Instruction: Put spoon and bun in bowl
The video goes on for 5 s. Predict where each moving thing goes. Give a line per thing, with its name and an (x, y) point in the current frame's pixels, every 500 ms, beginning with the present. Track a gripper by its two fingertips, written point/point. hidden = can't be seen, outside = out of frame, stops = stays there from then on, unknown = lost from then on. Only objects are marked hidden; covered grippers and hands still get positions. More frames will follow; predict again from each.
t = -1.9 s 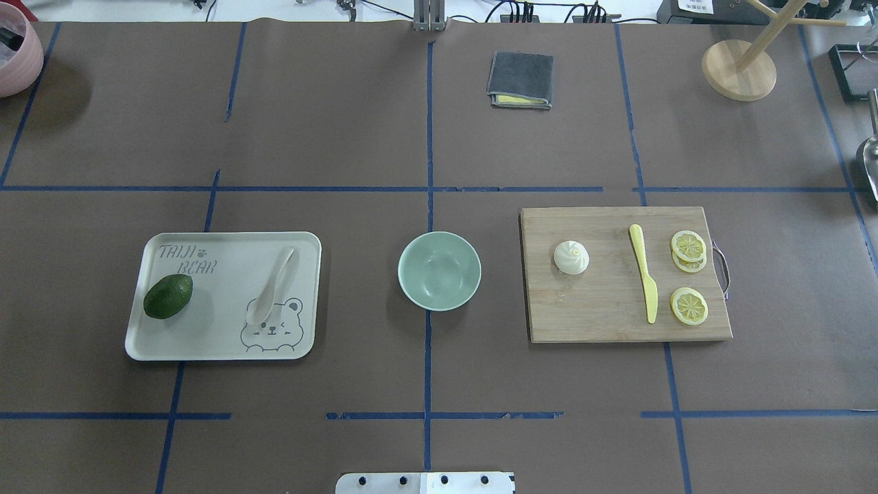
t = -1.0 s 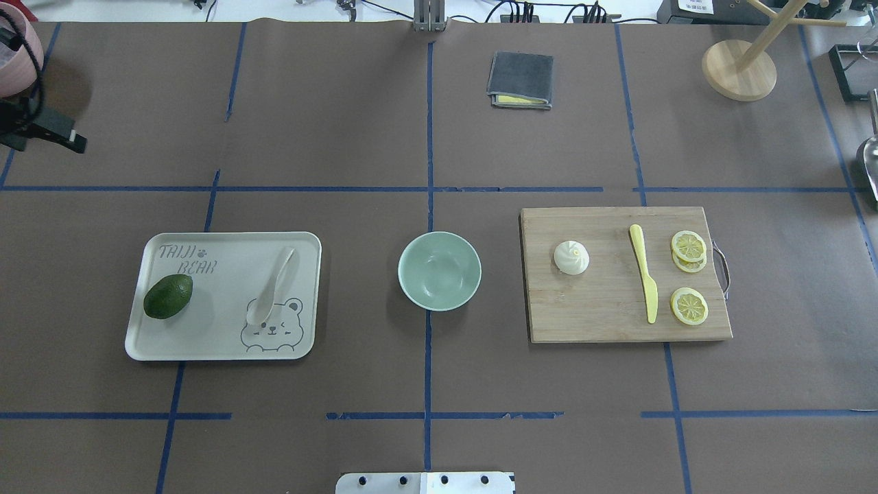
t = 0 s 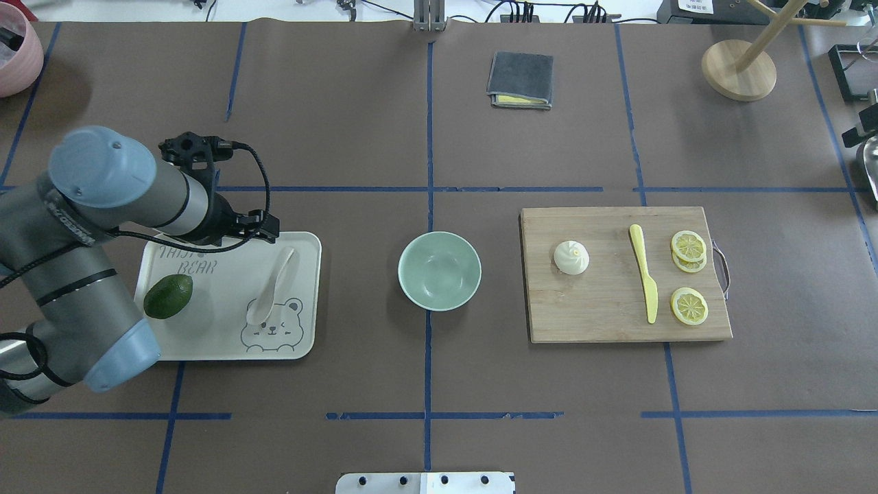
white ceramic spoon: (272, 288) (272, 288) (272, 288) (273, 289) (274, 290) (283, 274) (322, 239) (353, 219) (372, 223) (390, 226) (410, 231)
robot's left gripper: (217, 237)/(267, 235) (247, 266)/(291, 267) (253, 276)/(291, 277) (262, 277)/(290, 278) (273, 277)/(282, 277) (261, 245)/(271, 245) (303, 201)/(312, 198) (350, 194)/(359, 189) (369, 193)/(377, 188) (375, 198)/(383, 194) (397, 213)/(405, 208)
robot's right gripper: (853, 141)/outside (787, 140)/(840, 145) (757, 140)/(810, 147) (753, 141)/(806, 147) (744, 138)/(797, 145) (684, 151)/(738, 157) (617, 183)/(669, 187) (557, 227)/(608, 230) (547, 251)/(597, 253) (554, 255)/(589, 257) (567, 249)/(575, 249)

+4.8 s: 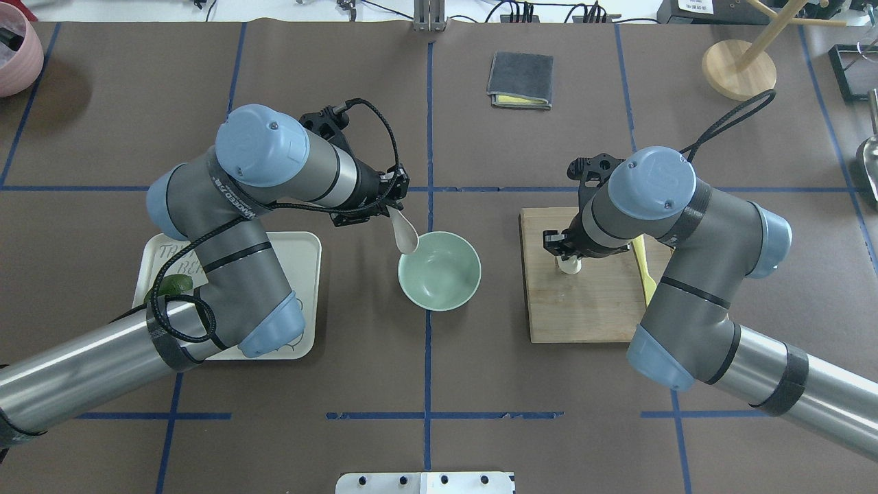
white ceramic spoon: (402, 228) (424, 238) (431, 251) (435, 262) (435, 261) (435, 261) (435, 261) (435, 262) (433, 262) stops
white steamed bun: (571, 257) (573, 240) (572, 228) (556, 217) (522, 206) (473, 222) (442, 247) (454, 253) (461, 259) (456, 266) (454, 269)
robot's left gripper: (388, 208)/(396, 203) (410, 220)/(418, 215) (418, 234)/(426, 229) (402, 236)/(437, 215) (332, 196)/(381, 175) (240, 156)/(294, 149) (182, 131)/(238, 130) (175, 130)/(231, 130) (173, 130)/(229, 130) (147, 131)/(204, 131) (21, 130)/(78, 141)
robot's right gripper: (565, 254)/(575, 255) (569, 236)/(578, 237) (568, 222)/(573, 223) (555, 212)/(561, 212) (523, 196)/(528, 196) (467, 216)/(473, 217) (435, 239)/(443, 239) (419, 239)/(461, 241) (417, 239)/(472, 242) (453, 214)/(509, 216) (587, 150)/(644, 144)

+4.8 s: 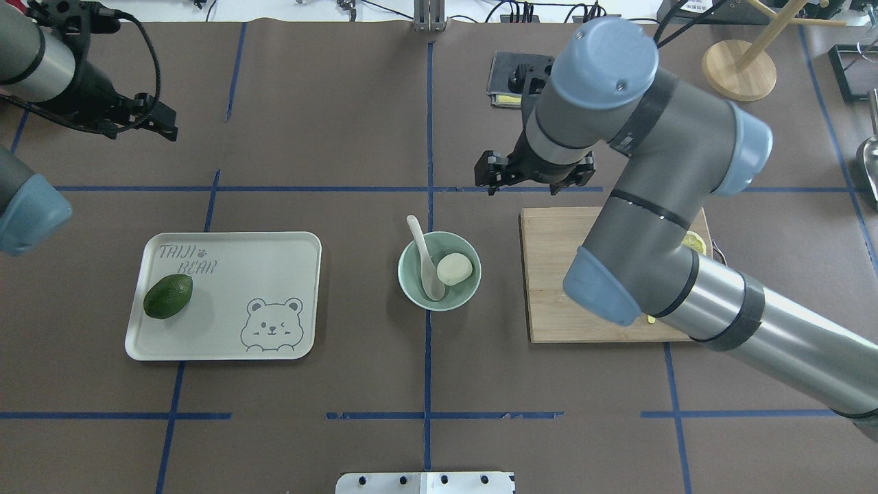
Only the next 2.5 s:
robot's left gripper: (78, 132)/(133, 139) outside outside outside outside outside
robot's right gripper: (534, 170)/(591, 167) (671, 124)/(728, 114) (802, 122)/(856, 110) outside outside outside

